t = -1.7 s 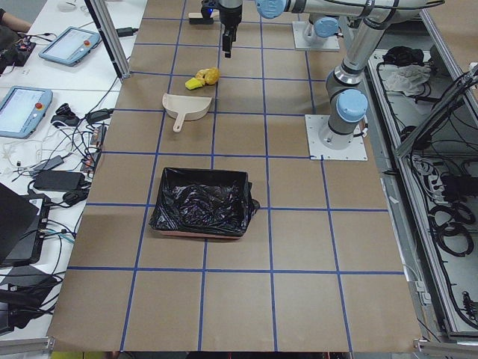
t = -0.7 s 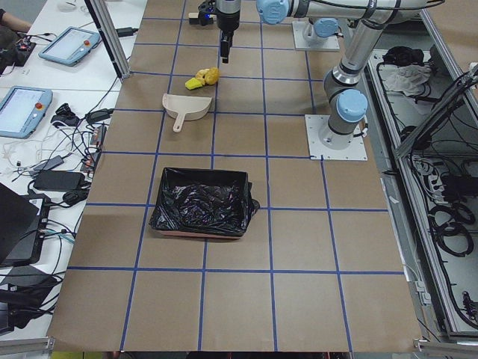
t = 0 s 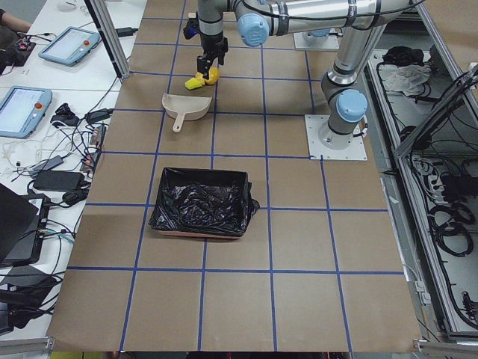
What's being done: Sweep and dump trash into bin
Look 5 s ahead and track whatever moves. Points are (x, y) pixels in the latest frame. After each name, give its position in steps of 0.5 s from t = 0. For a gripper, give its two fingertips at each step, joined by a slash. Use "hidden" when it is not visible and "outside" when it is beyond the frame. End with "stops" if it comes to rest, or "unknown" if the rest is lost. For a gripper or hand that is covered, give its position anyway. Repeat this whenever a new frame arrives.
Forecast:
beige hand brush with black bristles: (207, 16) (207, 16) (207, 16) (207, 16) (207, 16) (206, 15) (208, 16) (211, 17) (215, 23) (220, 33) (225, 41)
robot's left gripper: (208, 79)/(221, 66) (193, 96)/(212, 87) (180, 104)/(201, 101) (175, 104)/(196, 104) (175, 107)/(195, 108) (169, 112)/(189, 113) (170, 118)/(189, 118) (172, 120)/(190, 120) (175, 122)/(189, 122) (180, 122)/(186, 122) (183, 122)/(184, 122)
robot's right gripper: (225, 3)/outside (223, 7)/outside (226, 15)/(224, 7) (228, 18)/(226, 11) (228, 18)/(227, 15) (228, 17)/(227, 15) (230, 14)/(230, 12) (233, 17)/(233, 14) (237, 27)/(238, 23) (240, 38)/(241, 34) (245, 47)/(247, 44)

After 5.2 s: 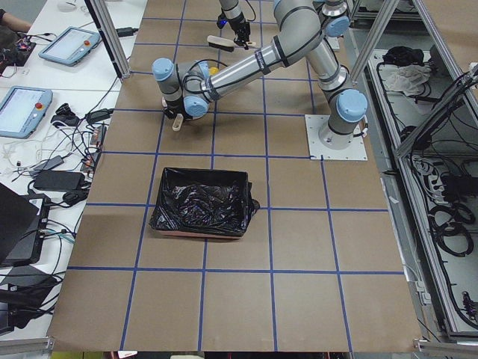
beige hand brush with black bristles: (226, 44) (227, 56) (226, 64) (220, 68) (213, 71) (210, 74) (208, 78) (205, 81) (201, 85) stops
robot's right gripper: (247, 51)/(249, 47) (248, 66)/(251, 62) (247, 73)/(250, 70) (240, 76)/(243, 73) (235, 79)/(237, 76) (231, 81)/(234, 78) (228, 84)/(231, 81) (227, 86)/(229, 83) (223, 88)/(225, 86) (221, 90)/(223, 88) (224, 92)/(225, 90)

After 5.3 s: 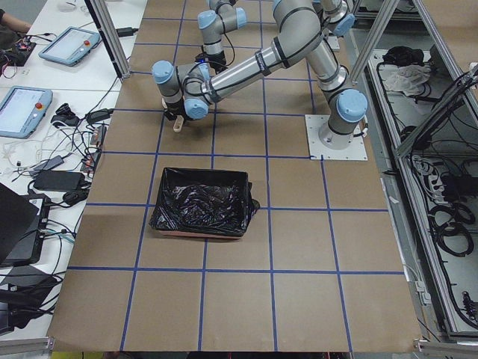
beige dustpan: (186, 108) (185, 106) (185, 106) (185, 105) (184, 105) (184, 104) (184, 99) (187, 103) (192, 134) (199, 163) (207, 189)
beige hand brush with black bristles: (202, 89) (202, 91) (199, 83) (201, 67) (203, 49) (206, 31) (205, 19) stops
yellow sponge piece: hidden hidden hidden hidden hidden hidden hidden hidden hidden (182, 165) (191, 192)
robot's left gripper: (183, 124)/(185, 124) (183, 122)/(184, 122) (182, 120)/(184, 120) (183, 122)/(185, 122) (182, 121)/(184, 121) (181, 119)/(183, 119) (182, 112)/(184, 112) (185, 113)/(187, 113) (192, 144)/(194, 144) (210, 182)/(212, 181) (224, 216)/(227, 215)
robot's right gripper: (225, 95)/(225, 92) (224, 99)/(225, 97) (223, 93)/(224, 90) (219, 74)/(220, 71) (220, 51)/(222, 48) (228, 33)/(228, 30) (228, 16)/(229, 14) stops

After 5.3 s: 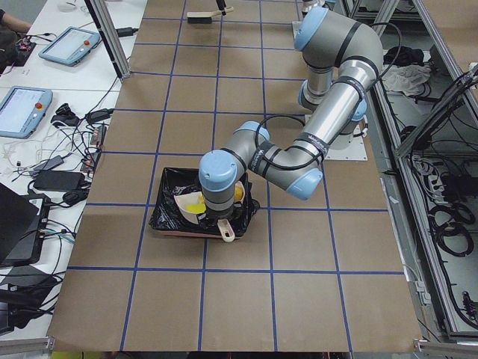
beige dustpan: (211, 205) (218, 206) (225, 206) (226, 205) (220, 190) (205, 153) (190, 116) (184, 106) (180, 100) (180, 101) (182, 103)
yellow sponge piece: (196, 208) hidden hidden hidden hidden hidden (222, 202) stops
robot's left gripper: (220, 224)/(222, 223) (219, 223)/(221, 222) (221, 222)/(223, 221) (216, 221)/(218, 221) (208, 208)/(210, 208) (193, 164)/(196, 164) (186, 127)/(188, 127) (186, 116)/(188, 116) (177, 113)/(179, 113) (176, 115)/(178, 115) (179, 120)/(181, 120)
robot's right gripper: (224, 17)/(224, 10) (222, 14)/(222, 6) outside outside outside outside outside outside outside outside outside

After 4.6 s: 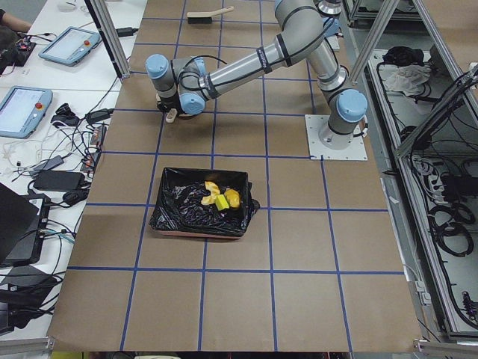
beige dustpan: (180, 101) (182, 104) (184, 107) stops
robot's left gripper: (177, 116)/(179, 116) (180, 121)/(182, 121) (182, 121)/(184, 121) (183, 121)/(185, 121) (183, 122)/(185, 121) (178, 120)/(189, 119) (172, 115)/(191, 115) (170, 109)/(190, 108) (169, 103)/(189, 102) (174, 83)/(195, 79) (180, 73)/(198, 63)

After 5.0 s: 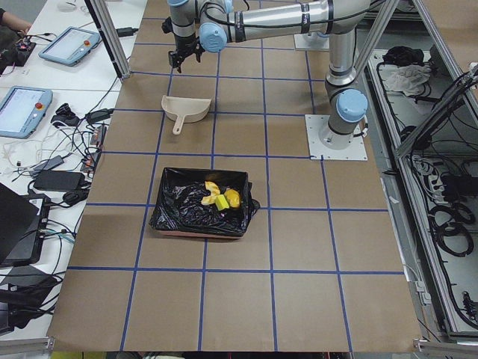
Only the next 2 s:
robot's left gripper: (180, 72)/(198, 63) (192, 64)/(204, 51) (209, 59)/(216, 44) (215, 63)/(222, 49) (216, 63)/(222, 49)

